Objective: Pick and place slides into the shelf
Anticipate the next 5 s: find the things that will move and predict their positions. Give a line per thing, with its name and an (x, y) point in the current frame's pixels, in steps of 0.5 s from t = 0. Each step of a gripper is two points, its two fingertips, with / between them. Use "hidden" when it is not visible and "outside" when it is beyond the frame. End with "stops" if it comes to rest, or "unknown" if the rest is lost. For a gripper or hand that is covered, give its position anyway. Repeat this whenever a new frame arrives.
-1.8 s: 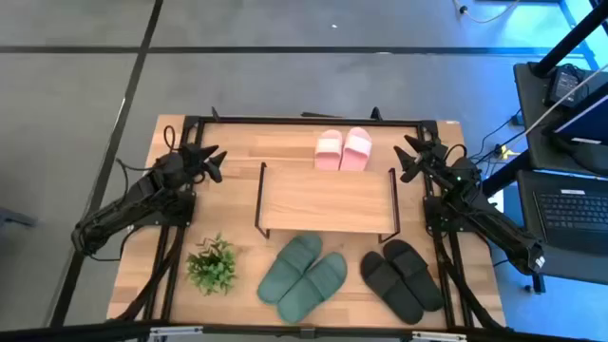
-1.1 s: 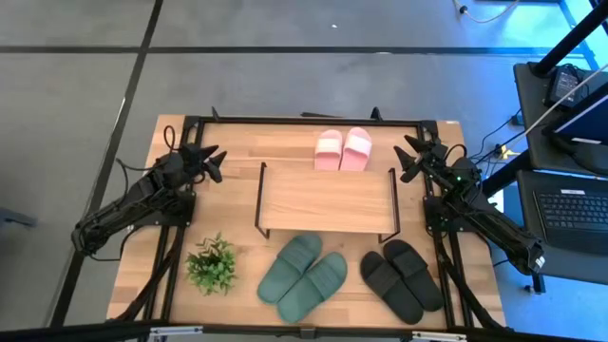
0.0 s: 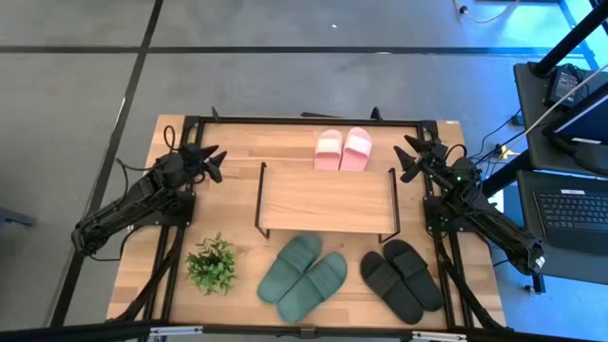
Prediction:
robot's left gripper: (219, 147)/(226, 153) (219, 147)/(226, 153) (219, 147)/(226, 153) (218, 146)/(226, 152) (218, 146)/(226, 151) (223, 144)/(229, 151) (218, 133)/(221, 148) (267, 166)/(266, 181) (290, 224)/(287, 236) (302, 253)/(297, 264) (299, 261)/(293, 270)

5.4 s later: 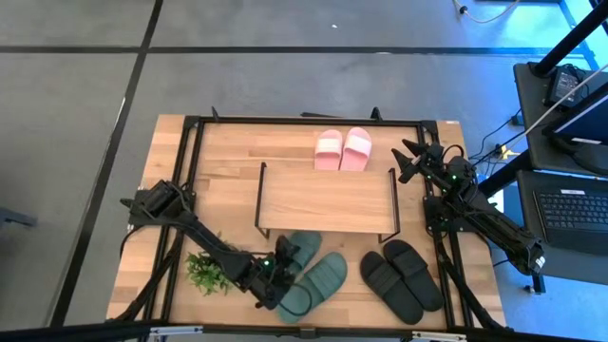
green slide sandal: (292, 263) (292, 263) (292, 263) (287, 270) (275, 304) (283, 259) (296, 193) (282, 196) stops
robot's left gripper: (300, 248)/(297, 256) (299, 249)/(297, 255) (298, 252)/(298, 253) (295, 257)/(295, 258) (286, 288)/(286, 288) (289, 222)/(289, 223) (294, 177)/(294, 177) (281, 177)/(281, 177) (280, 180)/(280, 180) (281, 177)/(282, 180) (283, 178)/(284, 189)

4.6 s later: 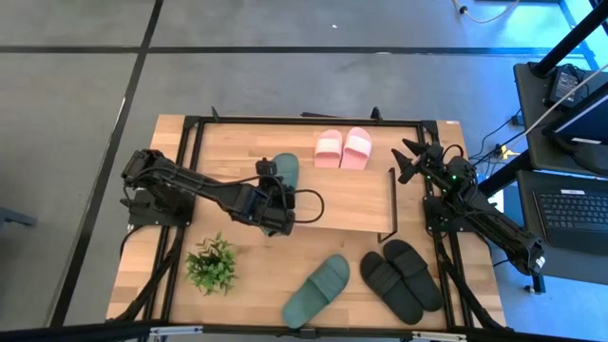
robot's left gripper: (281, 178)/(282, 182) (283, 178)/(284, 190) (280, 177)/(282, 190) (283, 203)/(284, 218) (304, 248)/(302, 264) (321, 269)/(315, 281) (326, 281)/(319, 291) (325, 277)/(318, 286) (328, 272)/(322, 280) (326, 275)/(325, 275) (319, 271)/(319, 271)

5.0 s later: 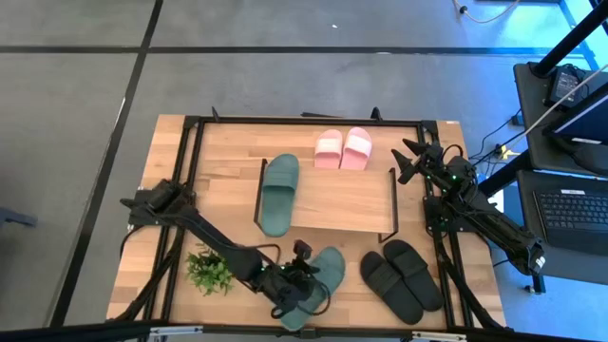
green slide sandal: (313, 288) (316, 250) (318, 212) (318, 190) (315, 194) (313, 199) stops
robot's left gripper: (319, 271)/(319, 271) (316, 213)/(316, 213) (316, 172)/(316, 173) (312, 170)/(312, 170) (313, 176)/(313, 176) (311, 180)/(312, 182) (311, 179)/(312, 182) (311, 176)/(312, 185) (318, 182)/(320, 193) (307, 189)/(307, 204) (277, 199)/(275, 212)
robot's right gripper: (392, 149)/(402, 140) (392, 149)/(402, 140) (392, 149)/(402, 140) (393, 149)/(402, 141) (393, 149)/(402, 140) (393, 148)/(402, 140) (393, 148)/(402, 140) (393, 148)/(402, 140) (393, 148)/(402, 140) (393, 148)/(402, 139) (419, 162)/(424, 141)

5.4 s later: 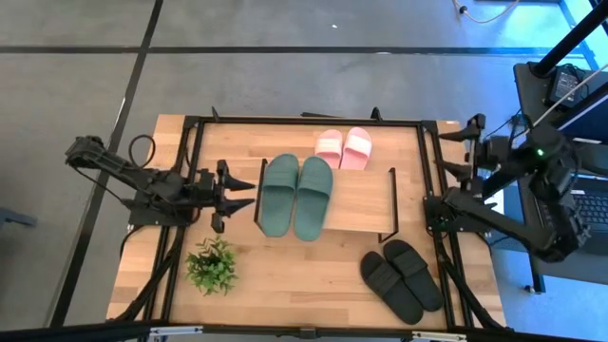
black slide sandal: (391, 287) (391, 287) (391, 287) (391, 287) (391, 287) (391, 287) (391, 287) (386, 290) (366, 287) (345, 266) (336, 253)
robot's right gripper: (431, 159)/(433, 136) (395, 160)/(389, 136) (377, 220)/(369, 196) (390, 280)/(382, 259) (394, 300)/(385, 280) (387, 298)/(379, 281) (381, 290)/(378, 281) (377, 281)/(377, 280) (355, 270)/(355, 270) (339, 248)/(339, 248) (329, 238)/(329, 237)

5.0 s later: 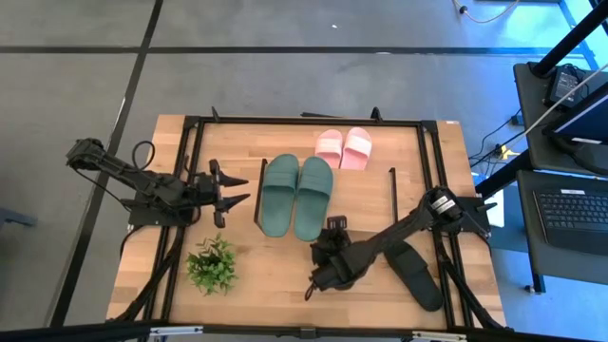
robot's left gripper: (249, 183)/(250, 194) (249, 183)/(250, 195) (249, 183)/(250, 195) (249, 183)/(251, 195) (249, 194)/(250, 205) (247, 218)/(244, 229) stops
robot's right gripper: (329, 238)/(329, 237) (330, 241)/(330, 236) (330, 243)/(330, 237) (333, 251)/(333, 238) (323, 258)/(324, 243) (327, 324)/(325, 306) (339, 330)/(338, 314) (333, 329)/(332, 314) (328, 312)/(329, 298) (330, 297)/(331, 283) (332, 286)/(335, 272)

